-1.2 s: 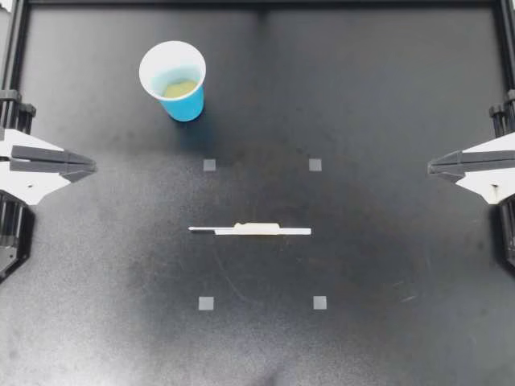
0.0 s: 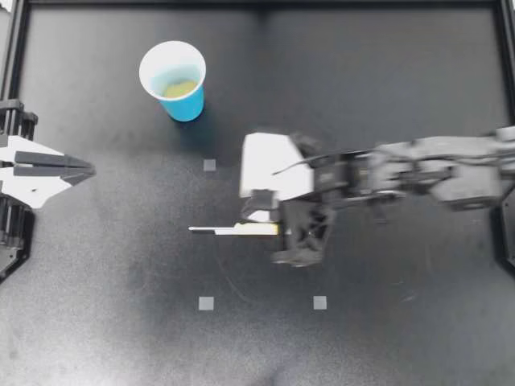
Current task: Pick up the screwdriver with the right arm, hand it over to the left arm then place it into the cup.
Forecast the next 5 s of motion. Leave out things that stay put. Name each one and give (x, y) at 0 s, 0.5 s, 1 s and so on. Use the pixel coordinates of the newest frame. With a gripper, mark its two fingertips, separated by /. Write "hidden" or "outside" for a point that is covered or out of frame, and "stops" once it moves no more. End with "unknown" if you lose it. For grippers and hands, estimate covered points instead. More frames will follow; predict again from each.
yellow-handled screwdriver: (241, 229) (241, 229) (241, 229) (241, 229) (238, 223) (234, 214) (229, 206) (220, 202) (211, 198) (201, 194) (187, 138)
left gripper: (94, 167)/(94, 172) (95, 169)/(95, 174) (96, 171)/(96, 176) (96, 171)/(96, 176) (120, 169)/(119, 184) (151, 165)/(149, 194) (182, 162)/(179, 204) (186, 167)/(183, 197) (189, 172)/(188, 190) (193, 177)/(192, 183) (181, 122)/(182, 128)
right gripper: (275, 193)/(275, 236) (260, 200)/(260, 242) (249, 208)/(249, 245) (251, 220)/(251, 237) (245, 216)/(245, 228) (236, 207)/(237, 219) (227, 198)/(229, 210) (228, 180)/(227, 203) (229, 162)/(225, 196) (229, 145)/(223, 189) (253, 136)/(249, 179)

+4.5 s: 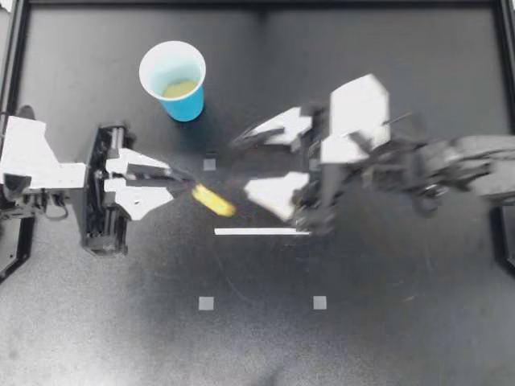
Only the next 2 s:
yellow-handled screwdriver: (201, 194) (187, 138) (174, 82) (166, 71) (163, 83)
left gripper: (193, 177)/(192, 183) (181, 122)/(182, 128) (168, 67)/(172, 73) (170, 57)/(180, 83) (177, 70)/(193, 115)
right gripper: (229, 145)/(223, 189) (253, 136)/(249, 179) (278, 127)/(275, 168) (286, 126)/(284, 167) (286, 129)/(282, 170)

